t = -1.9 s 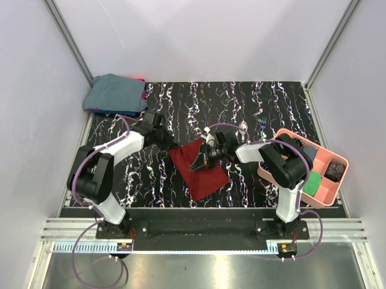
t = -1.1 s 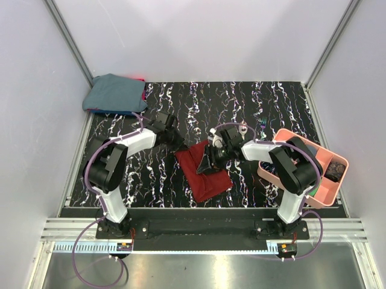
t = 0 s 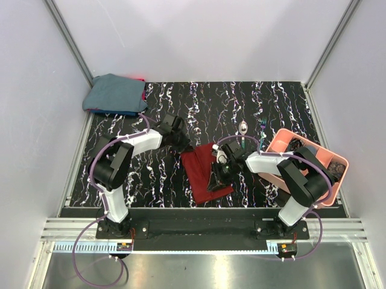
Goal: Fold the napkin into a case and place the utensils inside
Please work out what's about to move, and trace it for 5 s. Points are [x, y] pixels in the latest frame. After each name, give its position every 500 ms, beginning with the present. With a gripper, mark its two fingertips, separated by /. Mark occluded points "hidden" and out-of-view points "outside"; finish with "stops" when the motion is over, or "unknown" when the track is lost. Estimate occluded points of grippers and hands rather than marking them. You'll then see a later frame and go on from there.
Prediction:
robot's left gripper: [194, 149]/[194, 149] [196, 149]/[197, 149] [193, 148]/[200, 143] [192, 144]/[192, 144] [193, 147]/[193, 147] [198, 148]/[198, 148] [199, 148]/[199, 148] [200, 148]/[200, 148] [201, 148]/[201, 148] [200, 148]/[201, 148] [196, 139]/[196, 139]
robot's right gripper: [208, 190]/[210, 191] [209, 192]/[209, 192] [207, 192]/[207, 192] [207, 192]/[207, 192] [207, 192]/[207, 192] [207, 191]/[210, 192] [200, 176]/[202, 176] [200, 190]/[201, 190] [192, 191]/[193, 191] [197, 193]/[199, 193] [200, 196]/[201, 196]

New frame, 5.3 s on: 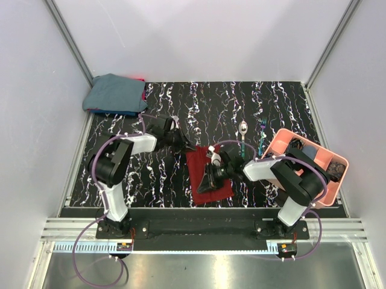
dark red cloth napkin: [209, 174] [209, 175] [209, 175] [209, 175] [209, 174] [203, 169] [198, 169] stops
robot's left gripper: [196, 149]/[196, 149] [196, 152]/[196, 152] [196, 151]/[196, 151] [191, 148]/[195, 146] [195, 173]/[198, 172] [184, 165]/[188, 164] [203, 175]/[213, 178] [210, 186]/[218, 189] [211, 190]/[211, 190] [209, 186]/[209, 186] [208, 188]/[208, 188]
robot's right gripper: [198, 191]/[199, 191] [188, 168]/[189, 169] [197, 182]/[198, 182] [207, 175]/[217, 178] [227, 173]/[238, 178] [218, 179]/[224, 183] [226, 169]/[237, 176] [228, 167]/[240, 174] [226, 169]/[237, 176] [217, 159]/[227, 166] [211, 155]/[218, 162]

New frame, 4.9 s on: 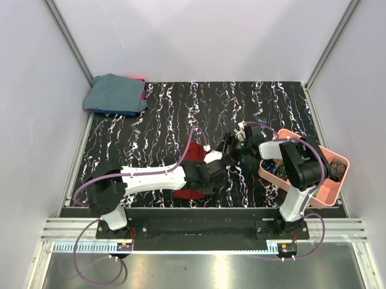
robot's left gripper: [208, 188]/[208, 188] [208, 187]/[208, 187] [208, 190]/[210, 191] [197, 150]/[197, 150] [198, 157]/[198, 157] [201, 157]/[201, 157] [200, 159]/[200, 159] [192, 161]/[192, 161] [197, 164]/[197, 164] [198, 165]/[198, 165] [184, 163]/[192, 161]
robot's right gripper: [211, 155]/[219, 162] [211, 155]/[218, 161] [215, 158]/[215, 158] [216, 159]/[216, 159] [216, 158]/[216, 158] [203, 154]/[203, 154] [201, 153]/[201, 153] [201, 152]/[201, 152] [199, 150]/[199, 150] [197, 149]/[197, 149] [196, 148]/[196, 148]

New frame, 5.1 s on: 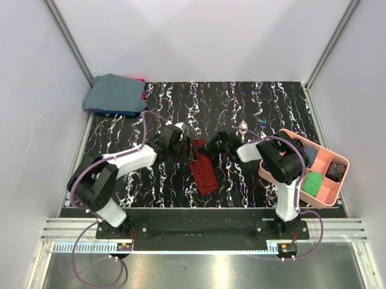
robot's left gripper: [187, 160]/[197, 159] [190, 162]/[195, 161] [191, 162]/[193, 162] [191, 162]/[193, 162] [191, 163]/[193, 163] [191, 163]/[192, 163] [185, 162]/[190, 161] [186, 149]/[189, 148] [183, 151]/[187, 151] [183, 148]/[186, 147] [183, 148]/[186, 147]
robot's right gripper: [196, 148]/[196, 148] [195, 148]/[196, 151] [196, 147]/[204, 152] [199, 147]/[207, 151] [200, 147]/[206, 150] [200, 145]/[204, 148] [200, 145]/[200, 145] [196, 143]/[197, 144] [193, 146]/[197, 148] stops

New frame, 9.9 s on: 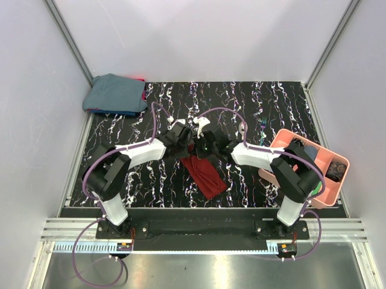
robot's left gripper: [184, 154]/[187, 154] [183, 155]/[188, 155] [184, 154]/[184, 154] [181, 153]/[181, 153] [179, 154]/[179, 154] [178, 153]/[178, 153] [178, 152]/[178, 152] [178, 153]/[178, 153] [178, 153]/[178, 153] [179, 154]/[179, 154] [175, 155]/[175, 155]
robot's right gripper: [193, 152]/[193, 152] [193, 153]/[193, 153] [193, 154]/[193, 154] [188, 159]/[188, 159] [181, 161]/[181, 161] [185, 161]/[187, 161] [184, 157]/[189, 157] [181, 153]/[188, 153] [184, 153]/[185, 153] [180, 158]/[180, 158] [178, 159]/[181, 160]

